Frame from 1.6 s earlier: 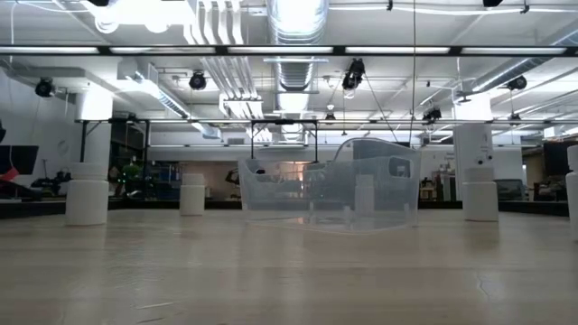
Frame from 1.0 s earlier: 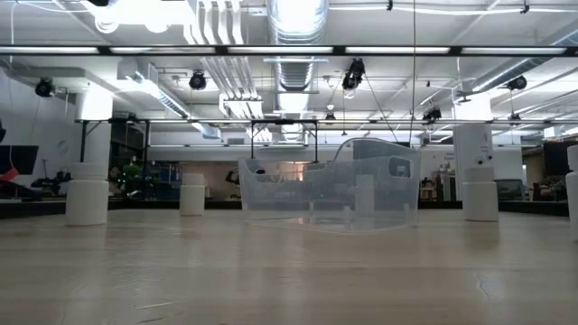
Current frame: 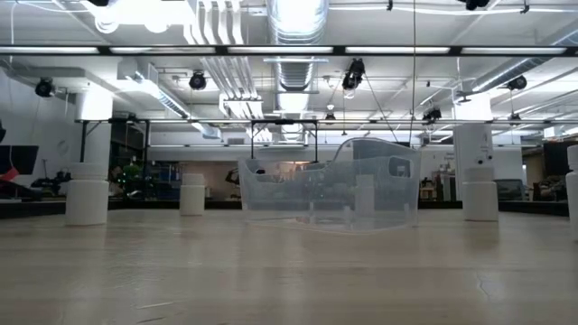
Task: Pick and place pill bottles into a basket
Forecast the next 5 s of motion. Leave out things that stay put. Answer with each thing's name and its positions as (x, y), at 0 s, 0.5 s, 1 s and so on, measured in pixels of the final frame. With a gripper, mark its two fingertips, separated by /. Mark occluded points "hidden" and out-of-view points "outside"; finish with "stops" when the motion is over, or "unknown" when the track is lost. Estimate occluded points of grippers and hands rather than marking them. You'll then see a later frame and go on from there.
robot's right gripper: (471, 8)/(470, 10) (473, 50)/(472, 52) (484, 106)/(479, 109) (488, 117)/(467, 126) (485, 140)/(462, 145) (474, 153)/(452, 156) (477, 165)/(453, 167) (482, 170)/(458, 172) (481, 170)/(458, 172) (487, 183)/(463, 184) (487, 185)/(465, 186)

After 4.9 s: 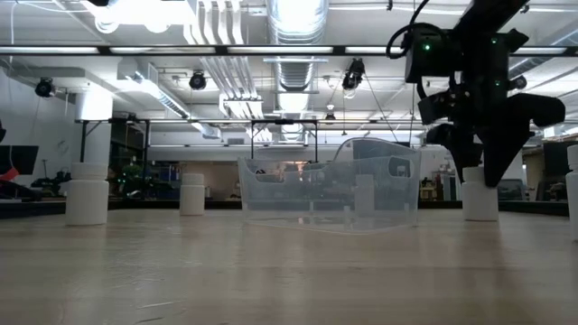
white pill bottle: (480, 194) (480, 194) (451, 154) (422, 132) (393, 109) (388, 125) (396, 162) (397, 176) (398, 177) (400, 188) (400, 190)
robot's right gripper: (487, 187)/(465, 188) (482, 182)/(467, 184) (451, 142)/(439, 145) (412, 80)/(401, 87) (395, 74)/(380, 81) (384, 113)/(369, 118) (401, 148)/(384, 150) (400, 162)/(385, 163) (403, 163)/(386, 164) (407, 163)/(384, 165) (392, 130)/(371, 135)

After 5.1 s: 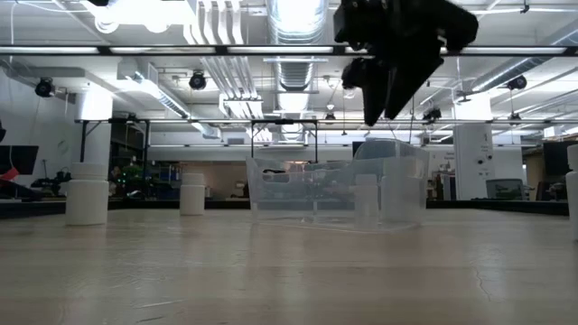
white pill bottle: (576, 192) (576, 192) (576, 192) (576, 192) (576, 192) (576, 192) (576, 192) (576, 192) (576, 191) (555, 171) (473, 110)
robot's right gripper: (388, 117)/(370, 124) (435, 67)/(411, 87) (517, 45)/(474, 75) outside/(545, 85) outside outside/(576, 146) outside/(573, 158) outside outside (570, 138)/(532, 150) (477, 78)/(456, 93)

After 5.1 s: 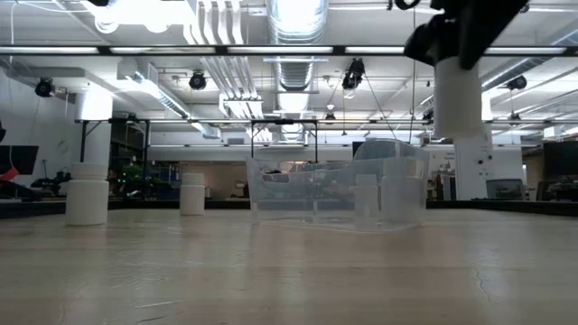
white pill bottle: (457, 97) (408, 94) (373, 122) (365, 153) (375, 167) (385, 181) (386, 185) (385, 188) stops
robot's right gripper: (461, 71)/(443, 85) (399, 63)/(386, 76) (371, 96)/(358, 106) (371, 138)/(356, 144) (384, 149)/(368, 156) (388, 157)/(372, 162) (387, 156)/(367, 163) (380, 137)/(360, 146) (409, 79)/(391, 98) outside/(466, 35) outside

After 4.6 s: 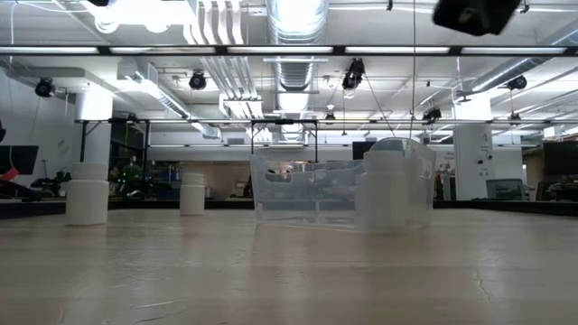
robot's right gripper: outside/(496, 31) outside outside outside outside outside outside outside outside outside outside

